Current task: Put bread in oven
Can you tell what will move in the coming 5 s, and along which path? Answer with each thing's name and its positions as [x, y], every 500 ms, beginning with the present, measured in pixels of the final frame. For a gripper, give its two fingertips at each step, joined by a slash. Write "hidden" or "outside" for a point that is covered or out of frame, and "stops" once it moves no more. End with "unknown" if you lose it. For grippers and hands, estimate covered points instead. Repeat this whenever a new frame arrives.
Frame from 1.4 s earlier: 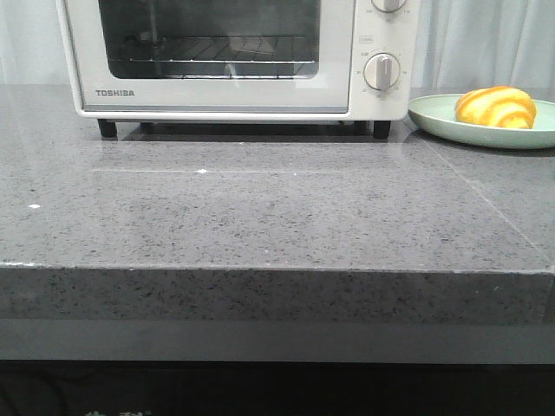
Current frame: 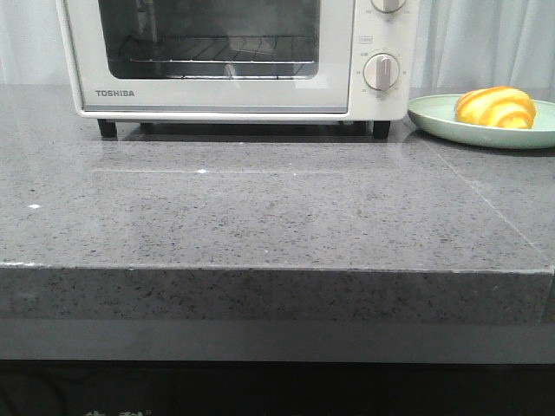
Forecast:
golden croissant bread: [495, 109] [495, 109] [495, 109] [495, 109] [495, 109] [495, 109] [495, 109] [495, 109] [495, 109] [498, 100] [506, 79]
oven door with glass window: [211, 47] [211, 47] [211, 47] [211, 47] [208, 48] [202, 87] [199, 139] stops
robot's right gripper: outside outside outside outside outside outside outside outside [509, 72]/outside [475, 120]/[531, 121] [487, 117]/[521, 118]

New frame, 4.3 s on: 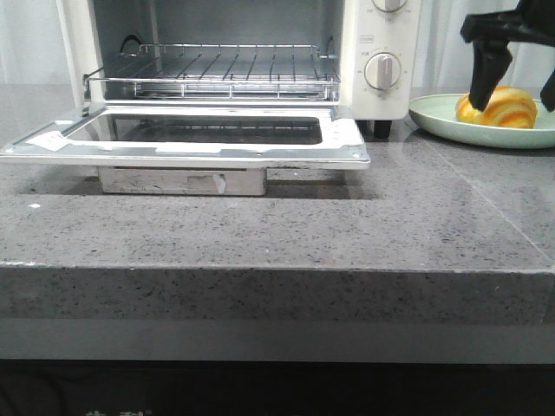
golden croissant bread: [495, 109] [503, 88] [510, 65] [521, 2] [457, 9] [368, 19] [278, 30] [246, 45] stops
robot's right gripper: [480, 102]/[537, 104] [486, 121]/[519, 122] [510, 68]/[546, 68] outside [447, 4]/[489, 7] [254, 18]/[295, 14] [234, 29]/[267, 20] [242, 56]/[272, 44] [234, 59]/[282, 40] [256, 26]/[311, 10] outside

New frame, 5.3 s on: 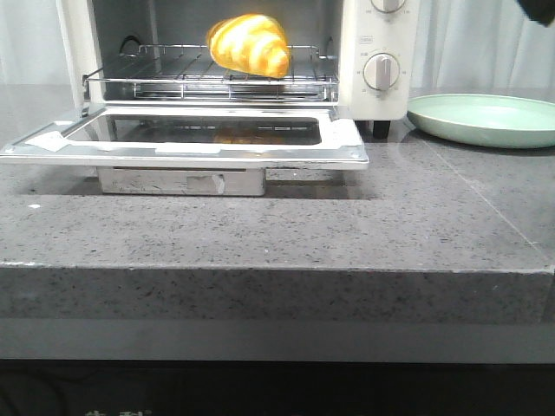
robot's right gripper: [536, 2]/outside outside outside stops

